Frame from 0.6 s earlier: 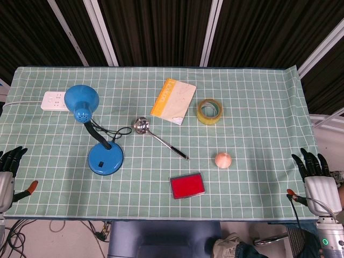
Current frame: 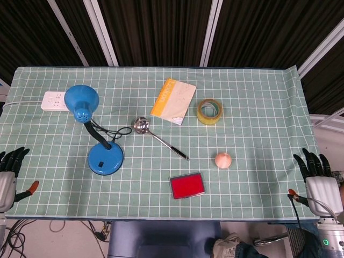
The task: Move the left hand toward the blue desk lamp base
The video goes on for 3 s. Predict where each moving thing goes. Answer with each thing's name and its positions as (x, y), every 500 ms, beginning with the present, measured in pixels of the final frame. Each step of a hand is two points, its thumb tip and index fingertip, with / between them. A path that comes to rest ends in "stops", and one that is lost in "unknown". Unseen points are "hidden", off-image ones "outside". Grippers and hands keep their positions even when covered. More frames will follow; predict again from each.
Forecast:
left robot hand: (38, 182)/(29, 149) (52, 180)/(54, 153) (73, 179)/(82, 162) (84, 179)/(94, 163) (89, 179)/(99, 163) (91, 180)/(102, 164) (90, 181)/(102, 164)

